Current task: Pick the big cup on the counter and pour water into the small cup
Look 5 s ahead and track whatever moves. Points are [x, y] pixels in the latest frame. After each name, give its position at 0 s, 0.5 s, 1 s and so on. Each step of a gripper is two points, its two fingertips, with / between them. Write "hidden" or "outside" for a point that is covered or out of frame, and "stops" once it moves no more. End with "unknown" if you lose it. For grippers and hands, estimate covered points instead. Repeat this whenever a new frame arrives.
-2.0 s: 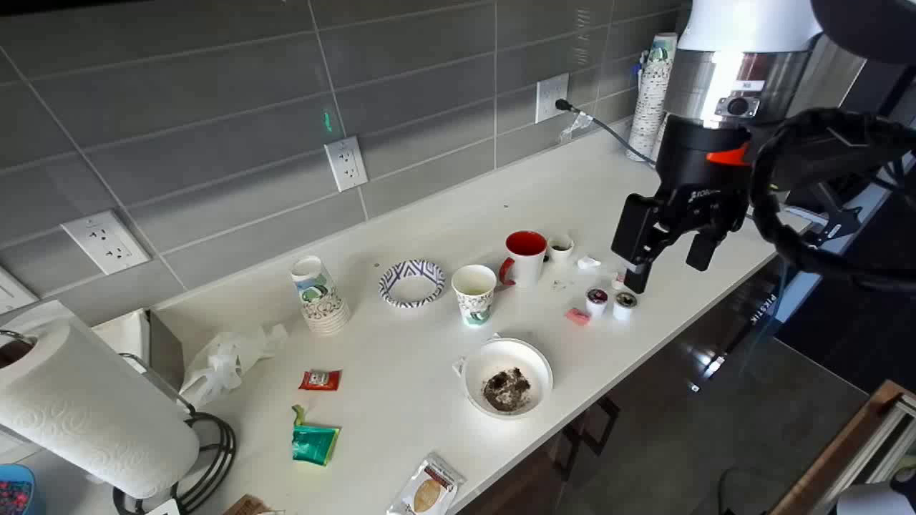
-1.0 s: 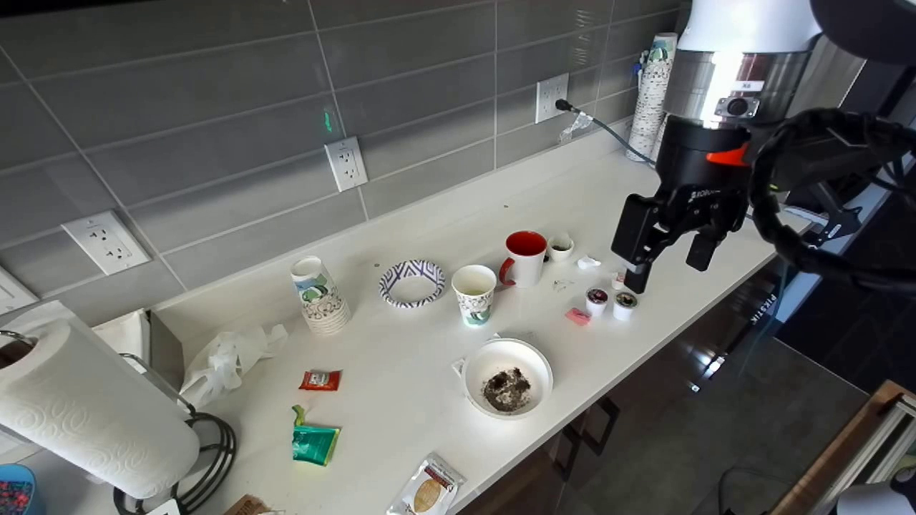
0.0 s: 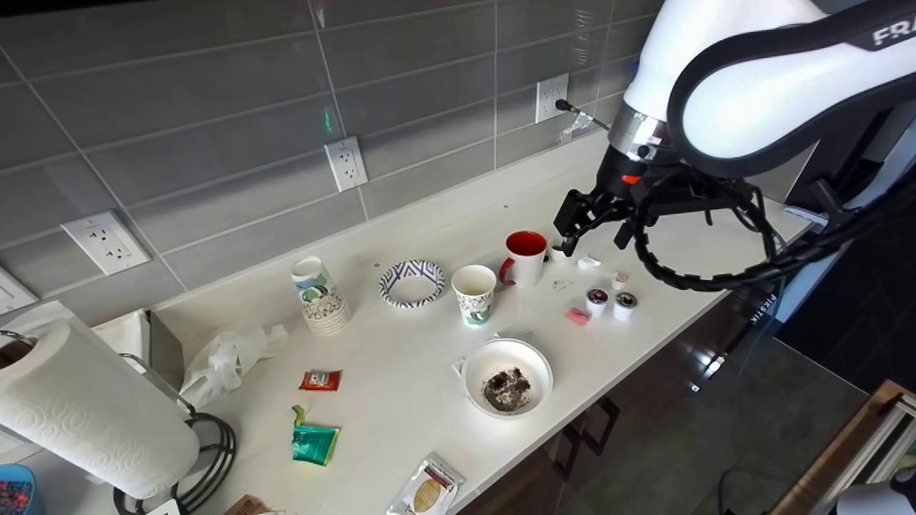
gripper: [618, 245]/[569, 252] [576, 268]/[532, 271] [569, 268]/[526, 270] [556, 278]/[514, 282] [540, 272]/[501, 278] [527, 268]/[491, 274] [520, 270]/[484, 276] [508, 274]/[485, 278] [494, 277]/[492, 277] [496, 276]/[483, 279] [487, 279]/[486, 279]

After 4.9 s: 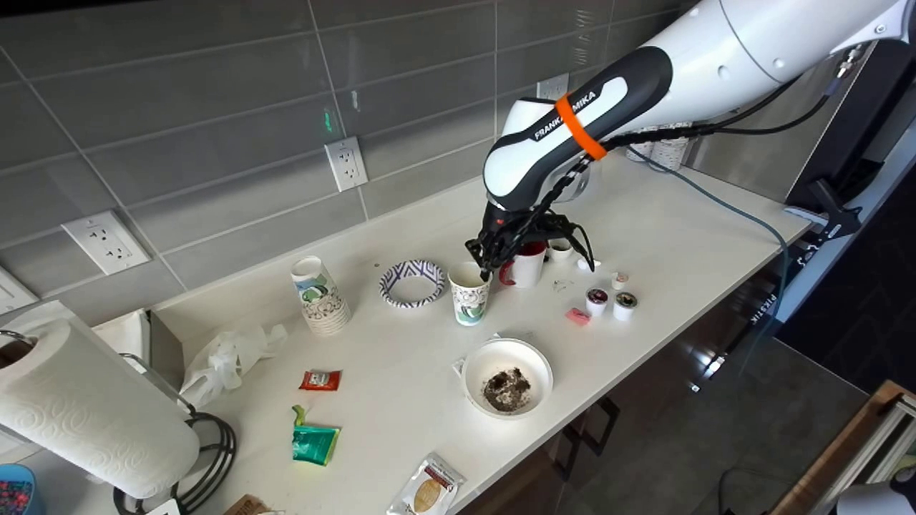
patterned paper cup: [469, 292] [463, 287] [457, 282] [473, 266] [489, 250] [509, 233] [543, 209] [574, 190] [597, 190] [619, 189] [637, 192]
gripper: [487, 278]/[486, 279] [483, 278]/[481, 278] [475, 267]/[474, 267] [488, 248]/[487, 248] [520, 226]/[519, 226] [524, 223]/[523, 223] [545, 190]/[543, 190] [605, 169]/[603, 170] [647, 164]/[645, 164] [649, 167]/[647, 168] [657, 170]/[656, 170]

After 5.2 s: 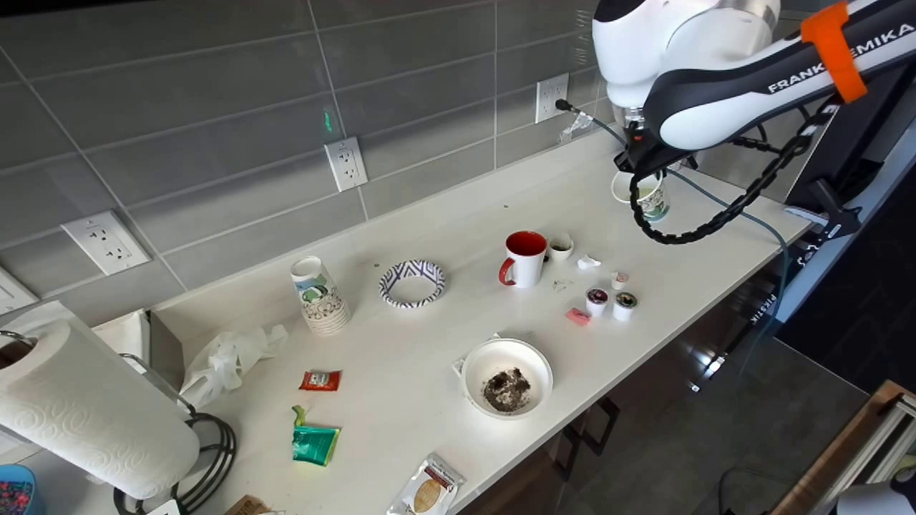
patterned paper cup: [641, 195] [637, 202] [631, 206] [624, 207] [617, 207] [602, 210] [598, 210] [592, 212] [587, 212] stops
gripper: [661, 172]/[659, 173] [654, 182]/[653, 183] [650, 184]/[648, 185] [645, 187]/[643, 188] [630, 188]/[629, 189] [614, 193]/[612, 194] [610, 193]/[609, 194] [604, 194]/[603, 194] [597, 193]/[596, 194] stops

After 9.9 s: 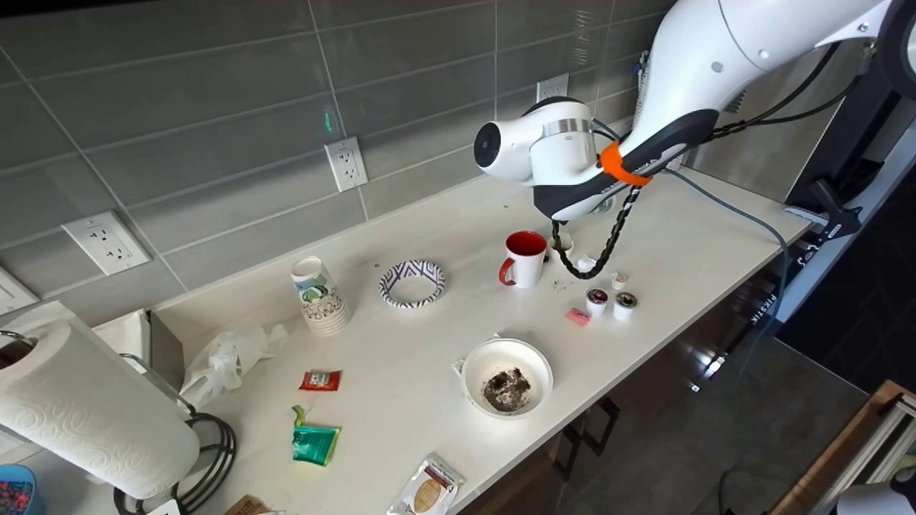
patterned paper cup: [585, 207] [586, 204] [593, 199] [603, 192] [613, 186] [628, 195] [641, 203] [636, 212] [637, 224] [648, 233] [654, 241]
gripper: [591, 181]/[590, 182] [592, 180]/[590, 181] [594, 178]/[593, 179] [609, 168]/[608, 168] [630, 170]/[629, 170] [649, 181]/[647, 181] [663, 192]/[661, 192] [658, 204]/[656, 204] [655, 218]/[654, 217] [671, 230]/[669, 229] [676, 240]/[674, 239]

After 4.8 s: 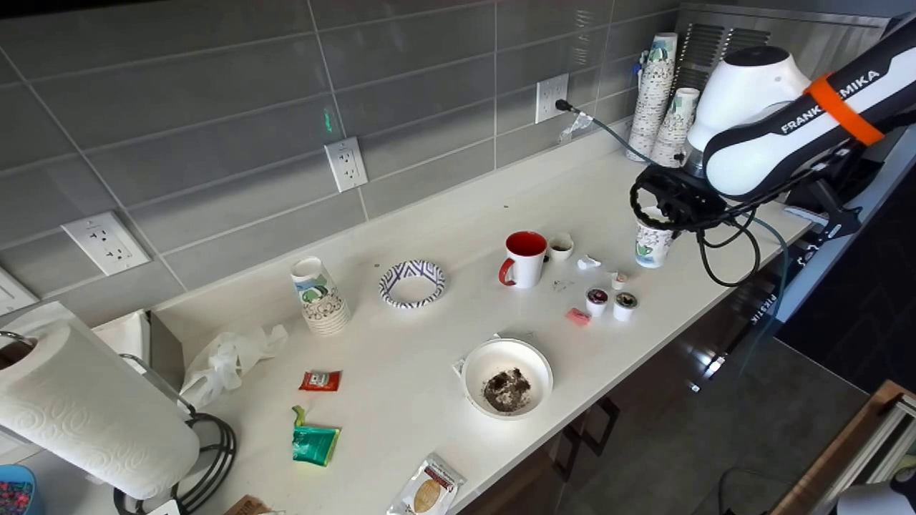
patterned paper cup: [654, 237] [655, 246] [656, 254] [657, 258] [658, 263] stops
gripper: [675, 235]/[673, 234] [676, 247]/[674, 246] [676, 254]/[675, 253] [677, 258]/[676, 257] [678, 262]/[677, 261] [678, 265]/[677, 264] [678, 267]/[677, 266] [679, 268]/[678, 267] [688, 275]/[670, 261] [700, 273]/[665, 245] [702, 259]/[665, 231]

